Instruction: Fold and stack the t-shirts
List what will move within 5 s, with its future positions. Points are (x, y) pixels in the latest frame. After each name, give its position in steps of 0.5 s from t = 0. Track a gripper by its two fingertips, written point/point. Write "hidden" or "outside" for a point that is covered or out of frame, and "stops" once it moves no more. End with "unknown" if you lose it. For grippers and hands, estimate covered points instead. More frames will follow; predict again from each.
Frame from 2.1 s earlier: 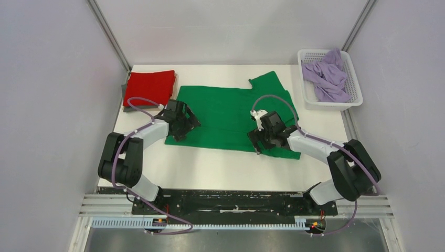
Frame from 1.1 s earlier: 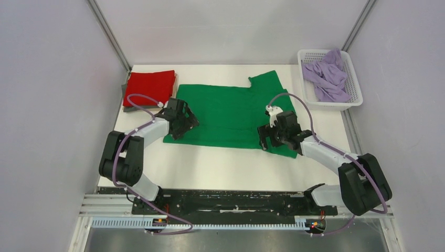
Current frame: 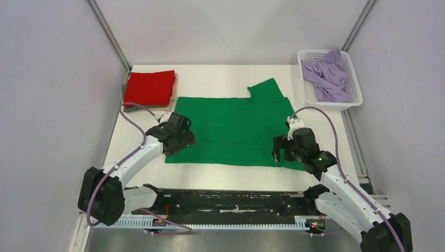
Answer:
green t-shirt: (236, 129) (236, 129) (236, 134) (236, 142) (237, 146) stops
robot's left gripper: (175, 151)/(192, 142) (185, 145)/(201, 137) (183, 153)/(200, 144) (182, 165)/(198, 156) (180, 169)/(196, 160) (176, 146)/(193, 135) (167, 120)/(181, 111) (169, 118)/(180, 112) (175, 116)/(180, 113) (178, 115)/(178, 115) (178, 118)/(178, 118)
robot's right gripper: (273, 153)/(292, 149) (263, 153)/(282, 150) (264, 162)/(282, 158) (266, 168)/(285, 164) (267, 174)/(286, 170) (263, 149)/(282, 146) (262, 142)/(282, 139) (262, 144)/(282, 140) (263, 144)/(283, 140) (267, 141)/(288, 138) (262, 98)/(281, 99)

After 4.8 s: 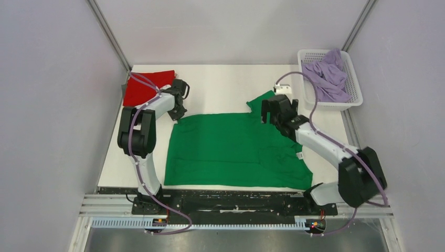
green t-shirt: (238, 147) (238, 147) (238, 147) (238, 147) (238, 148) (238, 154) (238, 160) stops
robot's left gripper: (178, 119)/(178, 119) (179, 116)/(179, 116) (179, 117)/(179, 117) (179, 117)/(179, 117) (179, 118)/(179, 118) (176, 124)/(176, 124) (172, 135)/(172, 135) (169, 150)/(171, 149) (166, 142)/(182, 131) (176, 156)/(192, 147) (175, 157)/(191, 147)
robot's right gripper: (267, 115)/(287, 115) (260, 88)/(276, 88) (267, 92)/(278, 93) (273, 95)/(274, 95) (281, 102)/(281, 102) (288, 118)/(288, 118) (291, 135)/(291, 135) (285, 166)/(289, 165) (266, 168)/(282, 161) (258, 175)/(272, 167) (258, 186)/(268, 176)

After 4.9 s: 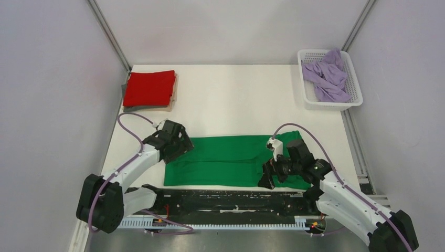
green t-shirt: (238, 162) (238, 161) (236, 155) (232, 141) (234, 132) (233, 127) (233, 127) (234, 127) (234, 127) (234, 127) (233, 131)
robot's left gripper: (175, 157)/(191, 148) (186, 146)/(202, 138) (186, 156)/(202, 148) (192, 156)/(207, 148) (214, 156)/(229, 150) (233, 166)/(250, 164) (222, 165)/(240, 163) (198, 176)/(216, 174) (204, 179)/(213, 178) (214, 176)/(214, 176) (210, 184)/(210, 184)
robot's right gripper: (258, 185)/(268, 174) (261, 170)/(275, 163) (269, 152)/(287, 154) (260, 117)/(277, 120) (243, 90)/(257, 92) (223, 80)/(237, 80) (231, 69)/(247, 67) (251, 150)/(267, 145) (251, 171)/(263, 166) (253, 181)/(257, 179) (255, 185)/(255, 185)

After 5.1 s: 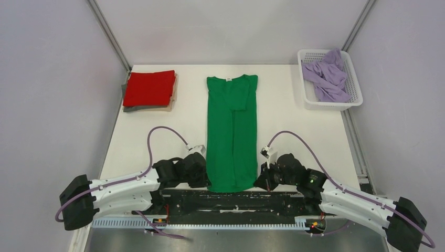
green t-shirt: (232, 133) (232, 123) (232, 115) (232, 112) (232, 112) (232, 111) (232, 111) (232, 111) (231, 119) (231, 131) (230, 130)
robot's left gripper: (210, 184)/(210, 184) (215, 157)/(215, 157) (214, 129)/(214, 129) (212, 117)/(212, 117) (211, 117)/(215, 115) (199, 115)/(216, 109) (202, 148)/(211, 144) (211, 147)/(211, 147) (212, 146)/(212, 146) (207, 164)/(207, 164) (210, 148)/(210, 148)
robot's right gripper: (254, 184)/(254, 184) (253, 159)/(253, 159) (255, 131)/(256, 131) (253, 120)/(253, 120) (252, 117)/(256, 117) (249, 118)/(266, 116) (252, 144)/(266, 143) (252, 145)/(259, 145) (252, 145)/(252, 145) (255, 169)/(255, 168) (256, 153)/(257, 152)

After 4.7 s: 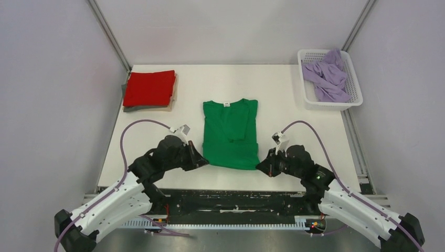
green t-shirt: (230, 134) (231, 125) (230, 122) (229, 120) (230, 119) (230, 119) (231, 128) (235, 148) stops
robot's left gripper: (208, 162)/(208, 162) (207, 132)/(207, 132) (204, 112)/(204, 112) (207, 103)/(207, 103) (203, 99)/(216, 93) (211, 97)/(225, 91) (214, 104)/(227, 97) (213, 134)/(228, 129) (202, 136)/(219, 132) (203, 157)/(221, 154) (220, 153)/(221, 153)
robot's right gripper: (256, 166)/(257, 166) (257, 135)/(258, 135) (254, 116)/(255, 116) (253, 108)/(253, 108) (249, 102)/(261, 103) (243, 100)/(256, 99) (238, 107)/(250, 107) (244, 134)/(257, 131) (266, 124)/(284, 123) (277, 136)/(296, 137) (279, 138)/(298, 139)

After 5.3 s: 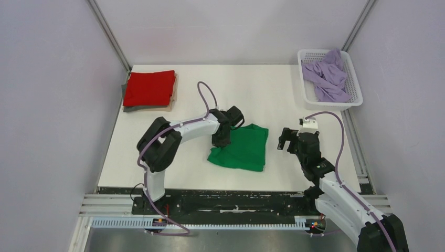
green t-shirt: (240, 148) (214, 120) (185, 89) (173, 77) (171, 72) (166, 72) (157, 86) (154, 87) stops
robot's left gripper: (220, 146)/(220, 146) (202, 106)/(202, 106) (174, 77)/(174, 77) (166, 67)/(166, 67) (163, 61)/(163, 61) (156, 59)/(156, 59) (144, 75)/(144, 75) (137, 78)/(137, 78) (124, 80)/(142, 79) (138, 76)/(154, 71) (134, 89)/(147, 80)
robot's right gripper: (280, 137)/(299, 139) (283, 139)/(303, 142) (284, 140)/(305, 143) (286, 141)/(307, 144) (287, 141)/(308, 145) (288, 141)/(309, 145) (290, 142)/(310, 146) stops

